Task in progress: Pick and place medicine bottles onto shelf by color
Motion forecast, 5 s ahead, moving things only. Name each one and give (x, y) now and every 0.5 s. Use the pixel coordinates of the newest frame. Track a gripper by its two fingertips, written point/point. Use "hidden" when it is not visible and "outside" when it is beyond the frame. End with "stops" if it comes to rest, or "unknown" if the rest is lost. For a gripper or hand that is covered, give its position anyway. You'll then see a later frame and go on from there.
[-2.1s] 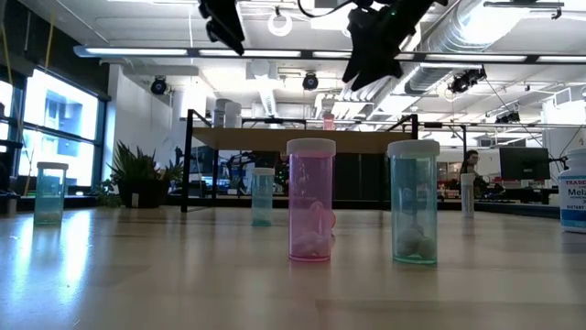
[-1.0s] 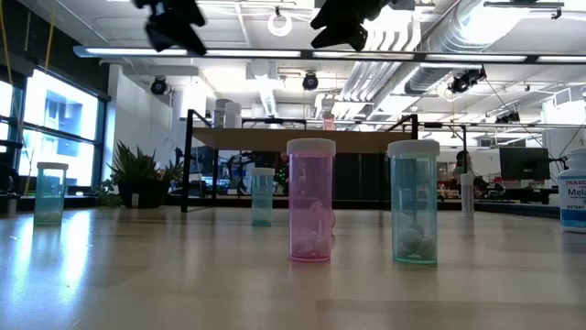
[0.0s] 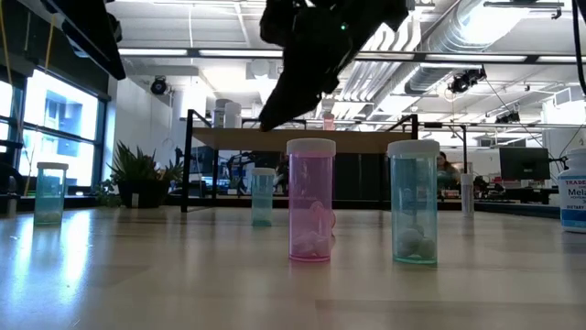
small teal pill bottle: (263, 197) (263, 197) (263, 197) (264, 186) (275, 147) (311, 119) (347, 90) (369, 104) (371, 119) (370, 127) (371, 128)
robot's left gripper: (121, 79)/(115, 62) (120, 79)/(114, 62) (120, 79)/(114, 62) (120, 79)/(113, 63) (127, 82)/(124, 67) (152, 85)/(158, 75) (165, 88)/(175, 79) (165, 89)/(176, 80) (166, 88)/(176, 81) (167, 88)/(177, 81) (162, 90)/(170, 80)
robot's right gripper: (264, 121)/(265, 129) (259, 161)/(259, 164) (260, 181)/(260, 182) (263, 183)/(263, 184) (268, 112)/(269, 117) (303, 61)/(306, 67) (345, 75)/(349, 78) (367, 101)/(371, 102) (365, 119)/(369, 120) (366, 124)/(369, 125) (365, 125)/(371, 126)

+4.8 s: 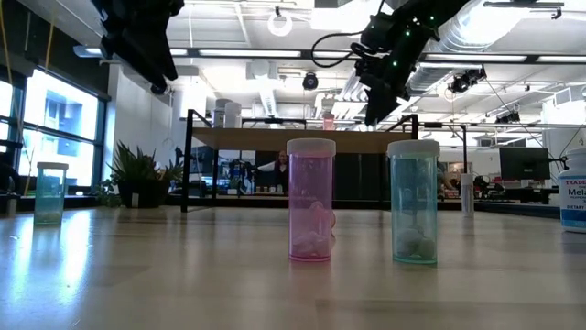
small teal pill bottle: (50, 193) (50, 193) (50, 193) (50, 193) (50, 193) (50, 193) (50, 193) (50, 193) (50, 194) (49, 194) (106, 141)
robot's left gripper: (165, 89)/(175, 81) (160, 91)/(168, 80) (156, 92)/(162, 80) (109, 92)/(106, 78) (53, 91)/(59, 77) (34, 130)/(61, 117) (50, 152)/(79, 145) (38, 172)/(68, 171) (41, 189)/(63, 191) (45, 193)/(56, 194) (94, 155)/(105, 152)
robot's right gripper: (366, 126)/(371, 126) (365, 122)/(372, 123) (368, 109)/(375, 111) (371, 97)/(379, 99) stops

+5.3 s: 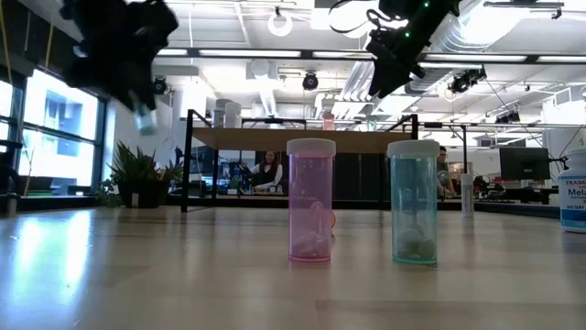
small teal pill bottle: (141, 109) (186, 76) (212, 67) (212, 90) (214, 106) (215, 112) stops
robot's left gripper: (146, 115)/(154, 110) (197, 70)/(202, 65) (219, 64)/(224, 60) (218, 96)/(222, 93) (215, 109)/(220, 107) (215, 110)/(220, 108) (215, 110)/(220, 108) (214, 110)/(221, 107) (213, 110)/(222, 106) (225, 86)/(232, 81) (218, 62)/(223, 51)
robot's right gripper: (370, 96)/(379, 99) (370, 96)/(379, 99) (371, 96)/(380, 100) (372, 97)/(381, 100) (373, 99)/(383, 101) (375, 100)/(384, 103) (376, 100)/(385, 103) (376, 101)/(385, 103) (381, 91)/(390, 94) (382, 85)/(392, 89) (411, 93)/(422, 97)

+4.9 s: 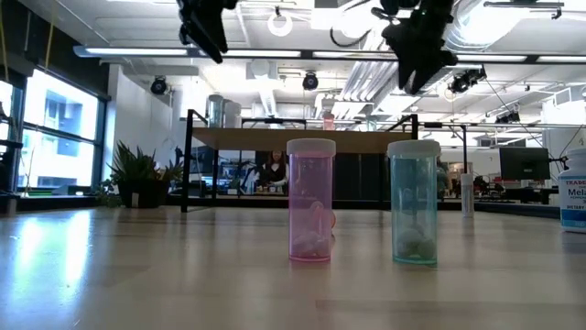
slim white bottle: (467, 195) (467, 195) (467, 195) (467, 195) (467, 195) (467, 195) (468, 195) (468, 195) (465, 185) (445, 136) (425, 86)
robot's left gripper: (221, 63)/(225, 54) (203, 77)/(207, 64) (206, 70)/(211, 56) stops
robot's right gripper: (402, 91)/(413, 95) (438, 95)/(449, 97) (464, 111)/(478, 115) (460, 143)/(474, 146) (462, 163)/(475, 165) (458, 166)/(471, 167) (462, 180)/(475, 179) (462, 184)/(471, 184) (464, 178)/(469, 178) (459, 133)/(464, 134) (421, 77)/(426, 78)

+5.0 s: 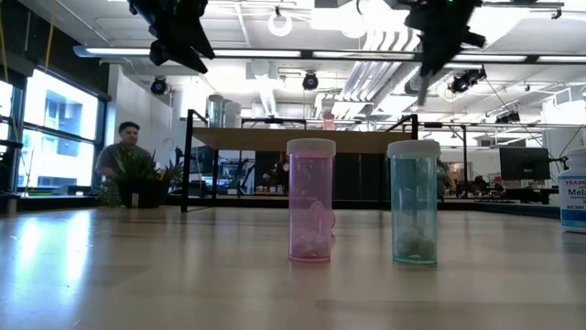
slim white bottle: (425, 86) (410, 97) (395, 108) (386, 115) stops
robot's right gripper: (421, 77)/(426, 78) (389, 81)/(392, 82) (382, 106)/(385, 107) (385, 107)/(388, 108) (385, 107)/(389, 108) (382, 104)/(386, 106) (385, 85)/(390, 88) (401, 56)/(406, 62) (447, 49)/(454, 54) (516, 67)/(527, 73) (554, 88)/(578, 94)

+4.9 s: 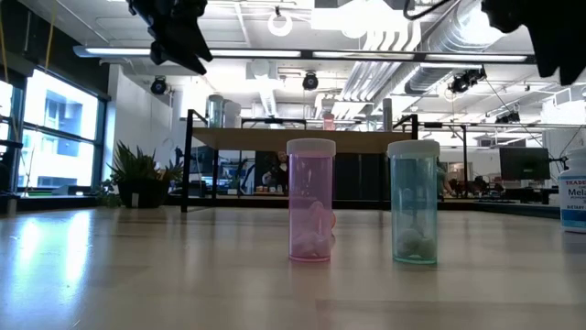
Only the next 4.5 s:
white melatonin bottle with blue label: (584, 191) (584, 191) (584, 191) (576, 191) (567, 191) (566, 191) (566, 191) (566, 191) (567, 190) (575, 190)
robot's right gripper: (547, 79)/(567, 86) (577, 138)/outside (579, 165)/outside outside (570, 122)/(575, 123) (559, 121)/(579, 128) (559, 128)/(581, 134) (553, 134)/(549, 140) (561, 150)/(546, 152) outside/(572, 167)

